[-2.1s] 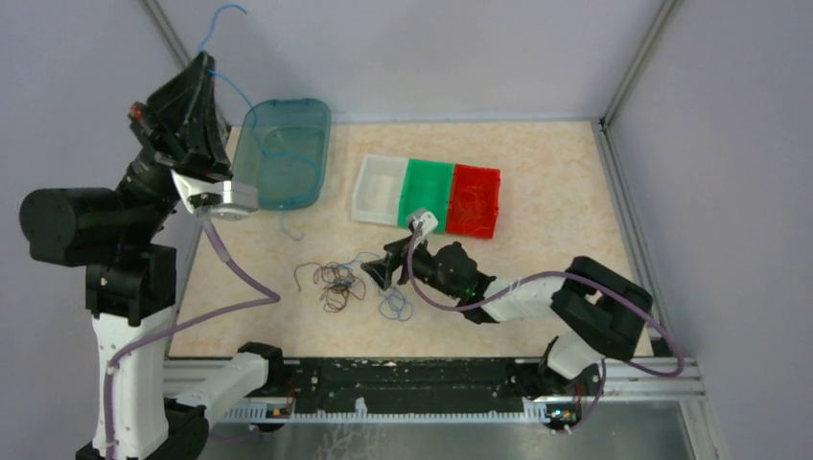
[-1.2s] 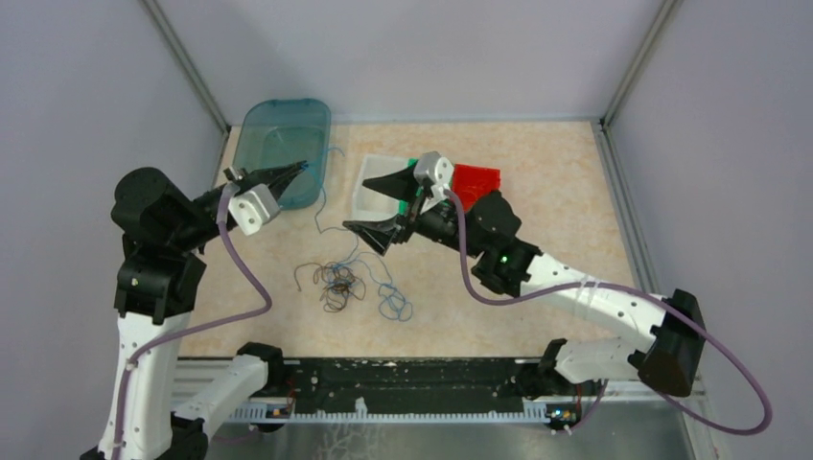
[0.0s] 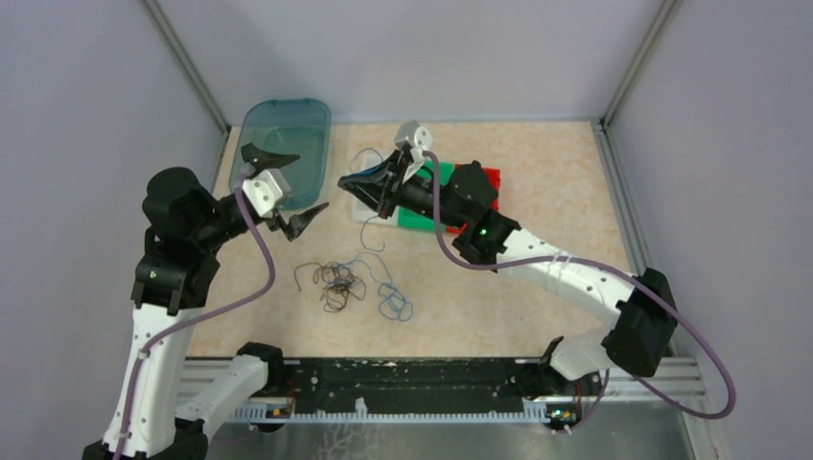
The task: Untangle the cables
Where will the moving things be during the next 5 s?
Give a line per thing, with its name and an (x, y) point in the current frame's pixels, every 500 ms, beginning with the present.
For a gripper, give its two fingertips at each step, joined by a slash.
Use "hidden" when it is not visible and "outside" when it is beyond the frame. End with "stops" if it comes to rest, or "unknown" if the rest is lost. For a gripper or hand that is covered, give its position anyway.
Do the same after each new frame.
blue cable: (368, 203) (382, 184) (386, 182) (382, 180) (377, 190) stops
blue cable: (395, 302) (395, 302) (395, 302) (395, 302) (395, 302) (395, 302) (395, 302) (394, 300) (399, 283) (403, 241) (376, 162)
robot's left gripper: (301, 158)/(328, 201) (309, 173)/(334, 210) (312, 182)/(337, 215) (312, 178)/(337, 208) (311, 175)/(337, 206) (312, 174)/(338, 205) (322, 204)/(341, 237) (324, 213)/(340, 246) (317, 213)/(334, 244) stops
robot's right gripper: (340, 179)/(340, 179) (377, 145)/(377, 145) (375, 146)/(376, 146) (369, 161)/(369, 161) (372, 187)/(382, 182) (369, 181)/(386, 173) (388, 305)/(404, 285) (395, 312)/(409, 298) (409, 297)/(409, 297) (416, 242)/(416, 242) (376, 159)/(377, 159)

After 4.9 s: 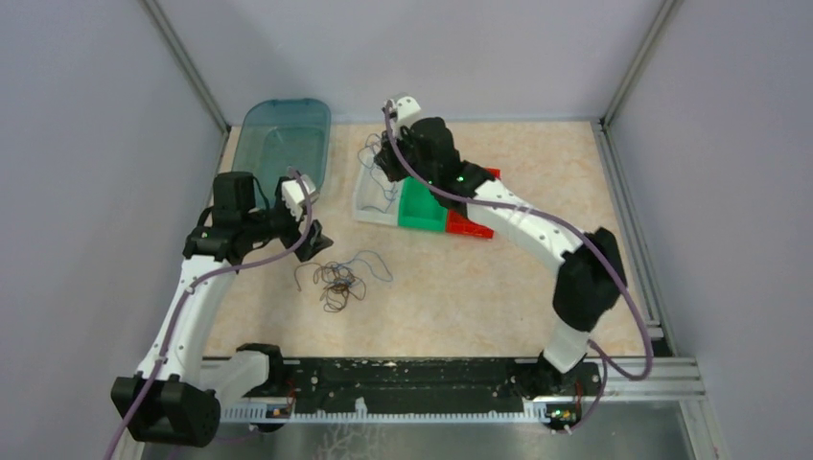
blue cable: (375, 159) (385, 182) stops
blue cable: (365, 267) (365, 267) (365, 267) (365, 267) (365, 267) (362, 263) (363, 241) (374, 209) (381, 156) (382, 128) (356, 141)
dark brown cable: (333, 282) (333, 282) (333, 282) (333, 282) (333, 282) (334, 282) (341, 273) (348, 259) (345, 270) (333, 267) (333, 267)
dark brown cable: (337, 286) (337, 286) (337, 286) (337, 286) (337, 286) (338, 286) (344, 275) (353, 258) (362, 276) (352, 276) (352, 276)
short dark brown cable: (338, 287) (338, 287) (338, 287) (338, 287) (338, 287) (339, 287) (348, 273) (361, 251) (378, 281) (368, 287) (368, 287)
robot's left gripper: (312, 212)/(332, 240) (308, 206)/(332, 230) (304, 202)/(329, 225) (306, 220)/(327, 247) (321, 252)/(333, 283) (328, 271)/(333, 292) (332, 275)/(332, 275) (318, 277)/(318, 277) (295, 283)/(295, 283) (306, 252)/(306, 252) (311, 259)/(311, 259)
robot's right gripper: (376, 159)/(377, 159) (378, 170)/(378, 170) (366, 181)/(388, 167) (371, 272)/(379, 246) (374, 285)/(380, 268) (377, 267)/(377, 266) (380, 227)/(380, 226) (389, 183)/(389, 183) (403, 137)/(403, 137) (388, 105)/(388, 105) (364, 127)/(364, 127)

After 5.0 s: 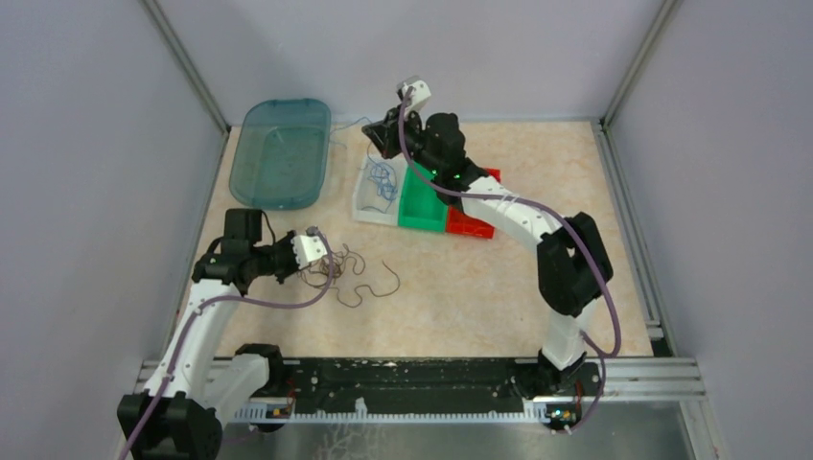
blue cable: (354, 142) (375, 160) (382, 178) (380, 182) (380, 184) (380, 184) (380, 184) (380, 184) (380, 184) (380, 184) hidden
dark brown cable: (333, 267) (333, 267) (333, 267) (333, 267) (333, 267) (333, 265) (338, 266) (340, 268) (344, 249) (351, 213) (345, 224)
dark brown cable: (352, 276) (352, 276) (352, 276) (352, 276) (352, 276) (352, 275) (355, 277) (356, 279) (360, 262) (367, 231) (361, 246)
short dark brown cable: (368, 287) (368, 287) (368, 287) (368, 287) (368, 287) (369, 287) (369, 290) (368, 292) (371, 276) (379, 247) (368, 267)
robot's left gripper: (311, 259)/(311, 259) (311, 260)/(311, 260) (311, 260)/(311, 260) (312, 261)/(312, 261) (315, 259)/(315, 259) (316, 250)/(316, 250) (321, 238)/(321, 238) (323, 241)/(323, 241) (314, 217)/(328, 254) (324, 228)/(334, 259) (335, 243)/(338, 262)
robot's right gripper: (364, 127)/(364, 127) (385, 153)/(385, 153) (393, 157)/(394, 156) (381, 180)/(381, 180) (366, 182)/(386, 175) (369, 169)/(392, 152) (341, 250)/(350, 223) (318, 245)/(319, 241) (324, 232)/(324, 232) (339, 186)/(339, 186) (336, 189)/(336, 188)

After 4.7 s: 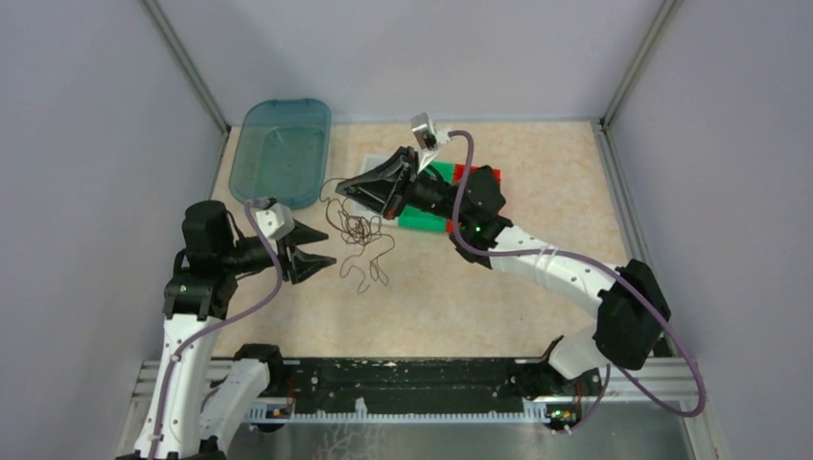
dark brown cable: (351, 217) (341, 229) (340, 226) (347, 212) (371, 198) (425, 183) (443, 176) (429, 177) (427, 179) (424, 182) (419, 174)
dark brown cable: (365, 244) (357, 248) (350, 249) (342, 248) (341, 251) (352, 261) (361, 264) stops
robot's left gripper: (329, 237)/(336, 259) (337, 246)/(338, 265) (336, 245)/(336, 245) (334, 260)/(334, 260) (311, 260)/(311, 260) (301, 257)/(310, 270) (325, 226)/(337, 263) (333, 227)/(344, 258) (332, 240)/(342, 267) (332, 236)/(343, 266) (335, 141)/(351, 177)
robot's right gripper: (337, 185)/(337, 185) (322, 195)/(322, 195) (312, 201)/(312, 201) (338, 173)/(338, 173) (391, 124)/(391, 124) (435, 103)/(435, 102) (414, 118)/(414, 118) (414, 115)/(414, 115) (418, 119)/(419, 119) (417, 132)/(417, 132) (404, 107)/(404, 107)

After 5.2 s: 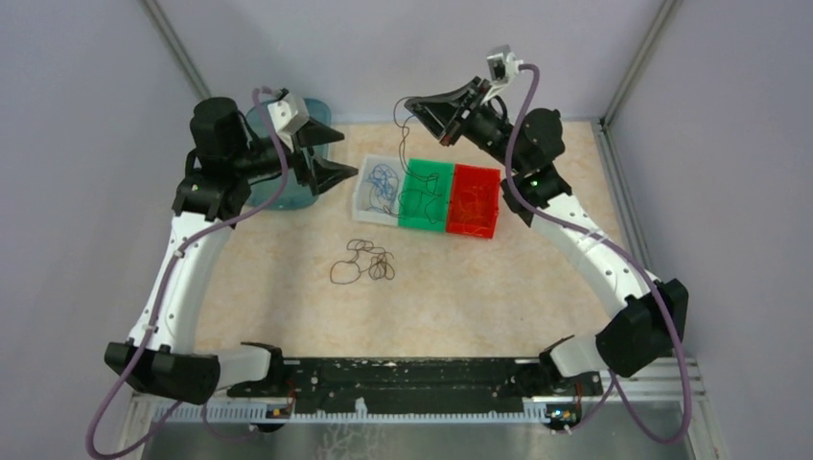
dark brown cable: (417, 169) (425, 161) (425, 173) (425, 185) (426, 198) (426, 200) (426, 200) hidden hidden (426, 200) (426, 200)
dark brown cable: (365, 262) (365, 262) (365, 262) (365, 262) (365, 262) (365, 262) (363, 260) (359, 249) (348, 238) (335, 244) (333, 252)
short dark brown cable: (370, 264) (370, 264) (370, 264) (370, 264) (370, 264) (370, 264) (368, 263) (358, 257) (346, 250) (330, 264) (327, 275)
robot's left gripper: (344, 137)/(357, 169) (342, 170)/(357, 203) (332, 189)/(349, 223) (327, 198)/(345, 231) (322, 200)/(342, 233) (316, 206)/(336, 235) (291, 224)/(314, 245) (292, 226)/(313, 248) (302, 225)/(319, 249) (310, 219)/(322, 249) (319, 232)/(324, 266)
robot's right gripper: (408, 100)/(408, 100) (420, 91)/(421, 91) (417, 127)/(417, 127) (419, 144)/(420, 143) (421, 167)/(425, 166) (408, 166)/(433, 157) (353, 236)/(365, 219) (369, 244)/(370, 243) (350, 210)/(351, 209) (341, 218)/(341, 217) (338, 223)/(338, 222)

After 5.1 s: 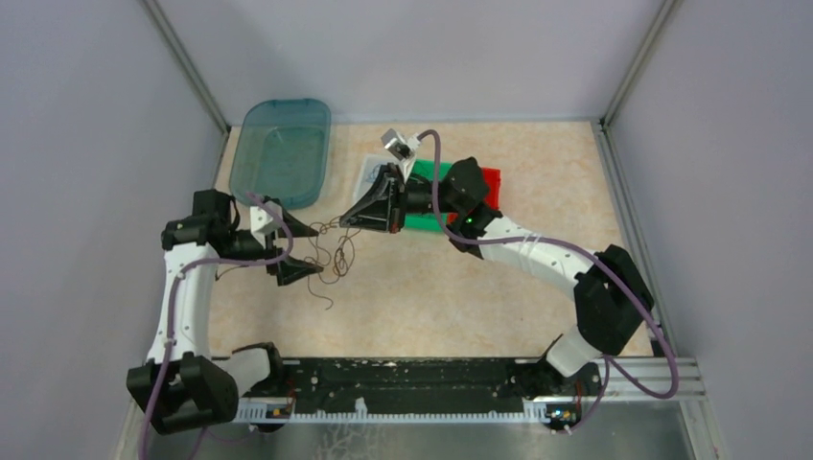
dark brown cable: (333, 254) (337, 252) (338, 242) (330, 234) (325, 229) (318, 216) (314, 217) (307, 203) (285, 167) (243, 138) (146, 32)
short dark brown cable: (327, 277) (344, 276) (344, 259) (340, 272) (349, 291) (343, 287) (331, 284) (349, 301) (369, 304) (384, 301) (391, 294)
robot's left gripper: (319, 233)/(324, 266) (339, 252)/(339, 259) (336, 246)/(336, 246) (305, 184)/(305, 184) (298, 167)/(298, 167) (288, 151)/(288, 151) (284, 145)/(284, 145) (268, 122)/(268, 122) (182, 38)/(182, 38) outside outside
robot's right gripper: (339, 221)/(339, 221) (341, 219)/(340, 218) (347, 215)/(346, 214) (364, 239)/(370, 226) (328, 268)/(338, 240) (335, 283)/(348, 257) (338, 281)/(352, 258) (345, 269)/(345, 269) (376, 280)/(377, 280) (394, 282)/(394, 282) (404, 282)/(405, 282)

